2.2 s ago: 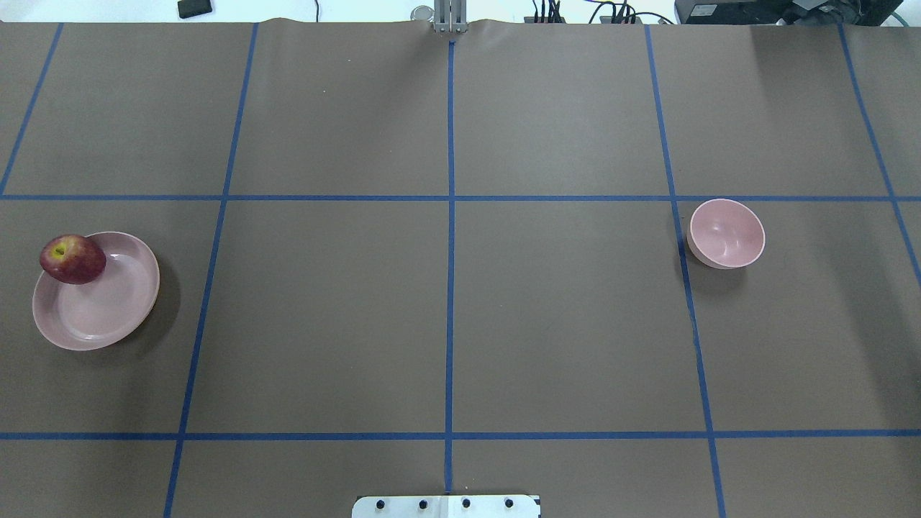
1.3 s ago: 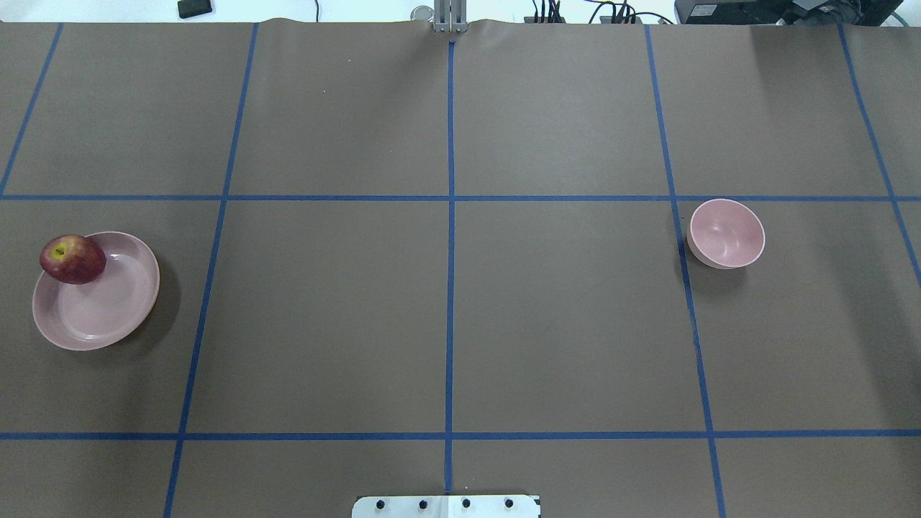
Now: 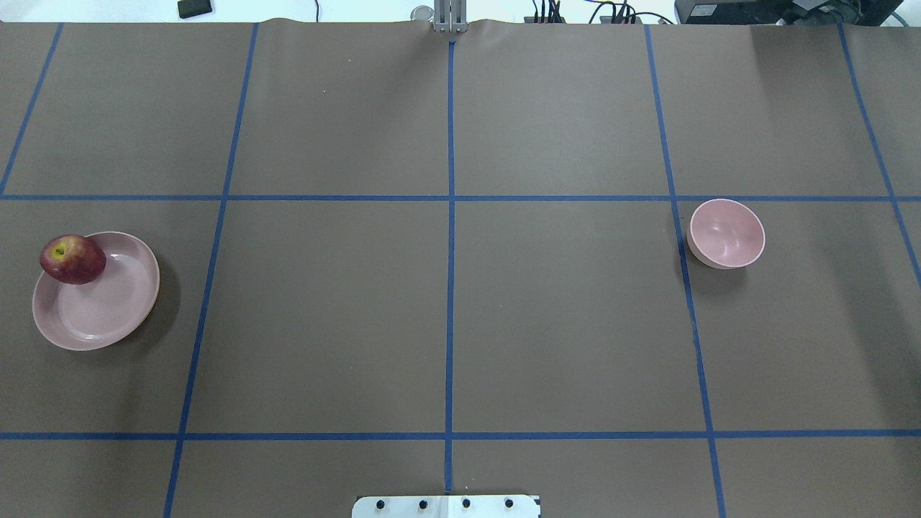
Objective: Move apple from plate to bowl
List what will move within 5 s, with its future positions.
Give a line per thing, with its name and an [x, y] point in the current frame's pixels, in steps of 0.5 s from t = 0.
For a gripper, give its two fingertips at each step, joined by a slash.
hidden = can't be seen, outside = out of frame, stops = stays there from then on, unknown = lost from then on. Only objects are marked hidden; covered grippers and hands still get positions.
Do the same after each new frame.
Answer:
small pink bowl: [725, 233] [725, 233] [725, 233] [725, 233] [725, 233] [725, 233] [723, 233] [710, 212] [680, 178] [649, 161] [620, 154]
robot's left gripper: outside outside outside outside outside outside outside outside outside outside [9, 221]/[66, 220]
robot's right gripper: outside outside [917, 189]/outside [790, 187]/[842, 182] [741, 203]/[787, 198] [727, 225]/[770, 220] [738, 237]/[759, 235] [741, 211]/[743, 211] [711, 180]/[713, 180] [682, 167]/[685, 167] [660, 157]/[662, 157]

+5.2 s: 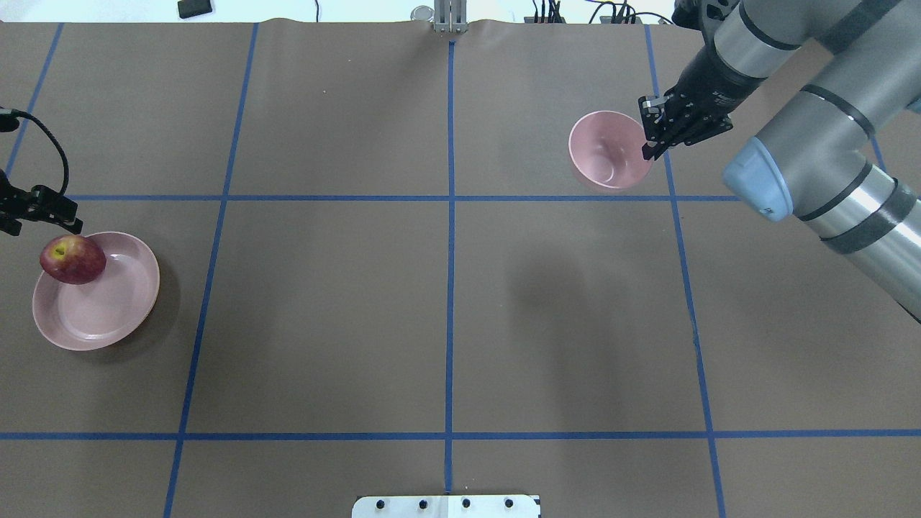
red apple: [73, 259] [73, 259] [73, 259] [73, 259] [75, 258] [96, 246] [116, 234] [137, 222] [156, 211] [165, 212] [189, 212]
small pink bowl: [610, 151] [590, 157] [570, 163] [562, 168] [555, 174] [529, 189] [503, 204] [478, 219] [462, 210] [454, 213] [449, 217]
robot's left gripper: [20, 229]/[77, 228] [28, 242]/[84, 241] [33, 248]/[87, 248] [41, 258]/[95, 259] [47, 260]/[97, 261] [54, 257]/[98, 258] [69, 250]/[115, 250] [110, 222]/[158, 219] [132, 211]/[180, 206] [135, 214]/[184, 208] [156, 216]/[204, 209]
robot's right gripper: [646, 156]/[648, 156] [610, 166]/[612, 166] [604, 171]/[607, 172] [599, 176]/[601, 177] [595, 180]/[598, 180] [581, 198]/[583, 198] [551, 233]/[554, 233] [514, 221]/[516, 221] [497, 211]/[500, 211] [487, 210]/[489, 210] [476, 215]/[487, 215]

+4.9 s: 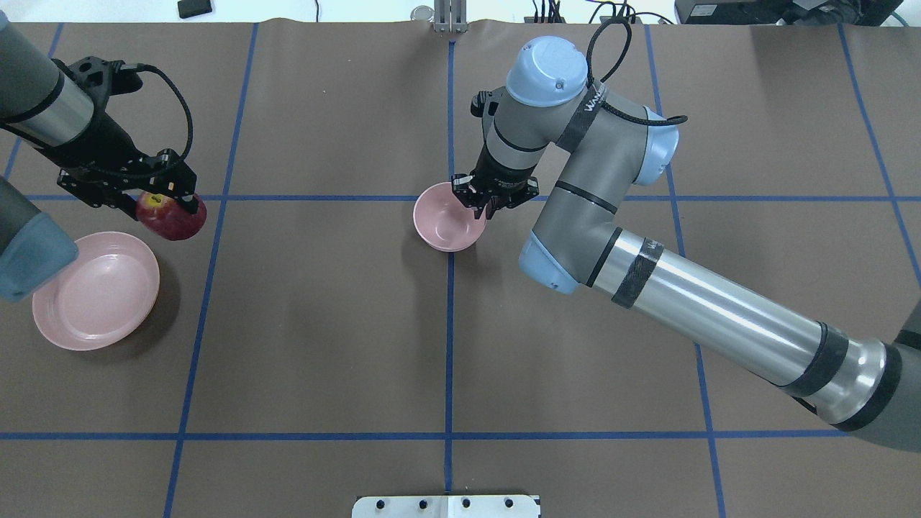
red apple: [171, 214] [258, 204] [344, 194] [406, 181] [434, 192] [441, 210] stops
robot's left gripper: [147, 215]/[196, 209] [215, 213]/[264, 203] [320, 197]/[369, 184] [396, 169]/[442, 156] [416, 203]/[459, 193] [418, 213]/[461, 203] [421, 216]/[466, 205] [402, 196]/[454, 183] [259, 143]/[317, 141] [18, 98]/[81, 104] outside
robot's right gripper: [480, 214]/[486, 215] [464, 197]/[501, 199] [502, 152]/[554, 161] [579, 142]/[630, 152] [600, 139]/[651, 148] [601, 139]/[653, 149] [600, 140]/[652, 150] [627, 130]/[678, 137] [727, 109]/[782, 102] [848, 119]/[905, 109] [918, 146]/outside

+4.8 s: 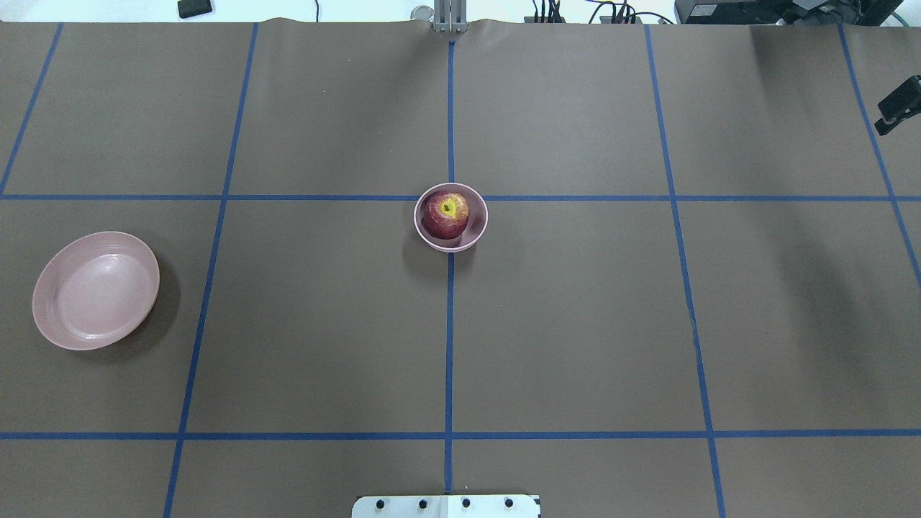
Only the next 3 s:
robot's right gripper: [883, 131]/outside outside outside outside outside stops

